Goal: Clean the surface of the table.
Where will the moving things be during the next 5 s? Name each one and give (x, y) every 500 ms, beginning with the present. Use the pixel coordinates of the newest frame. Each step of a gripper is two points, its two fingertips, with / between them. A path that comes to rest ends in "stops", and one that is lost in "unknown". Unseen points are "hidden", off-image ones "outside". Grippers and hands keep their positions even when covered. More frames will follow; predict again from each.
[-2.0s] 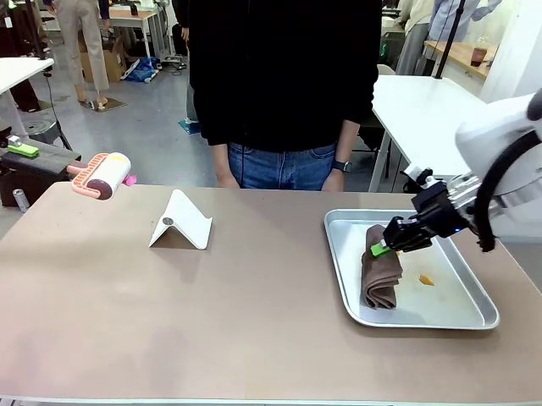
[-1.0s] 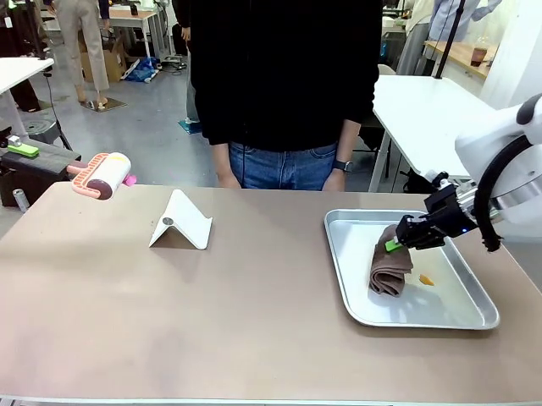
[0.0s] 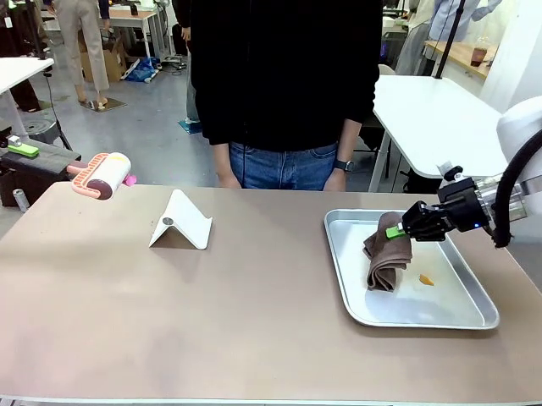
brown cloth: (388, 253) (388, 253) (388, 253) (406, 255) (409, 260) (412, 268) (415, 271) (414, 270) (402, 270) (383, 271) (391, 253)
robot's right gripper: (389, 237)/(387, 235) (389, 238)/(387, 236) (389, 238)/(387, 236) (411, 240)/(410, 238) (421, 252)/(419, 250) (426, 270)/(424, 269) (433, 269)/(431, 269) (427, 270)/(425, 271) (414, 270)/(412, 271) (388, 270)/(387, 270) (386, 254)/(384, 255)

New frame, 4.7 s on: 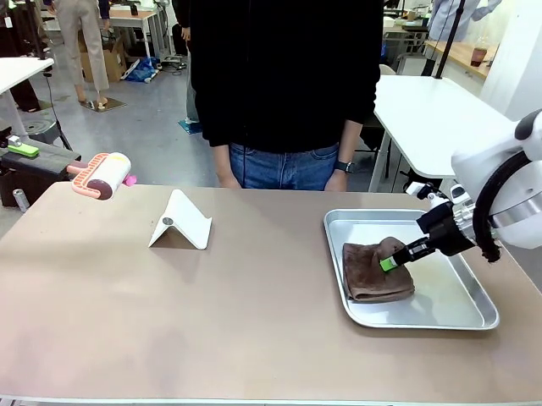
brown cloth: (376, 271) (402, 242) (428, 213) (463, 208) (509, 204) (515, 207) (513, 207) (513, 207) (481, 210) (427, 215) (373, 220)
pink lint roller with black handle: (73, 167) (73, 167) (73, 167) (73, 167) (73, 167) (73, 167) (73, 167) (73, 167) (84, 166) (103, 164) (122, 162)
robot's left gripper: (36, 155)/(36, 165) (36, 155)/(36, 165) (36, 155)/(36, 165) (36, 155)/(36, 165) (36, 155)/(36, 165) (36, 155)/(36, 165) (36, 155)/(36, 165) (36, 155)/(36, 165) (36, 155)/(36, 165) (37, 152)/(37, 163) (80, 130)/(77, 139)
robot's right gripper: (384, 266)/(382, 266) (393, 237)/(391, 237) (438, 199)/(438, 197) (475, 191)/(477, 188) (538, 188)/(540, 185) (536, 192)/(540, 189) (535, 193)/(539, 190) (535, 193)/(539, 190) (535, 193)/(539, 190) (528, 193)/(531, 190) (409, 190)/(410, 188)

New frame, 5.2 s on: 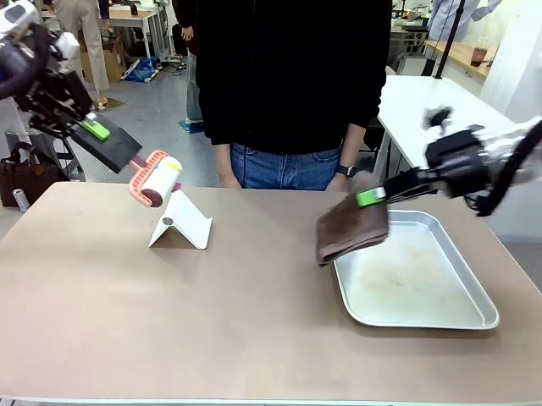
brown cloth: (351, 222) (324, 230) (313, 233) (306, 237) (305, 238) (304, 238) (304, 239) (304, 239) stops
pink lint roller with black handle: (130, 161) (156, 172) (172, 177) (182, 184) (185, 192) (188, 201) (190, 205) stops
robot's left gripper: (107, 138)/(101, 145) (131, 150)/(125, 156) (158, 152)/(151, 157) (169, 166)/(161, 171) (172, 179)/(164, 183) (175, 183)/(168, 187) (177, 187)/(170, 191) (178, 191)/(170, 195) (178, 191)/(170, 195) (174, 191)/(167, 195) (174, 190)/(163, 197)
robot's right gripper: (360, 201)/(360, 200) (332, 210)/(331, 209) (311, 213)/(310, 213) (305, 223)/(304, 223) (303, 222)/(301, 222) (302, 223)/(301, 223) (303, 223)/(301, 223) (303, 224)/(302, 224) stops

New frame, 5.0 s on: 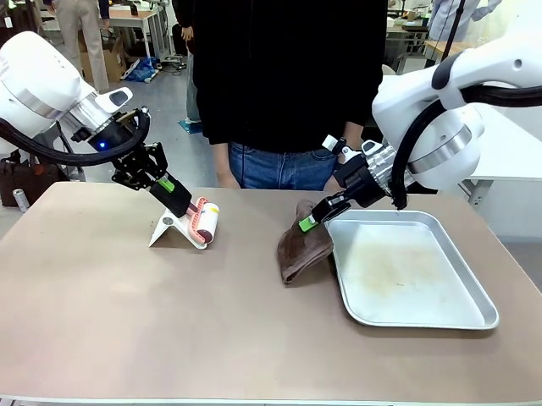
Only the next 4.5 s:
brown cloth: (303, 244) (305, 246) (309, 246) (313, 245) (317, 247) stops
pink lint roller with black handle: (189, 208) (190, 210) (202, 217) stops
robot's left gripper: (174, 190)/(163, 197) (172, 185)/(154, 196) (169, 166)/(141, 184) (163, 159)/(135, 177) (158, 159)/(130, 176) (131, 157)/(107, 177) (72, 167)/(57, 193) (55, 152)/(49, 184) (58, 161)/(50, 191) (58, 161)/(50, 191)
robot's right gripper: (304, 228)/(301, 228) (306, 229)/(299, 229) (314, 229)/(299, 230) (317, 224)/(300, 231) (338, 197)/(319, 217) (375, 208)/(357, 203) (446, 212)/(447, 183) (466, 209)/(474, 173) stops

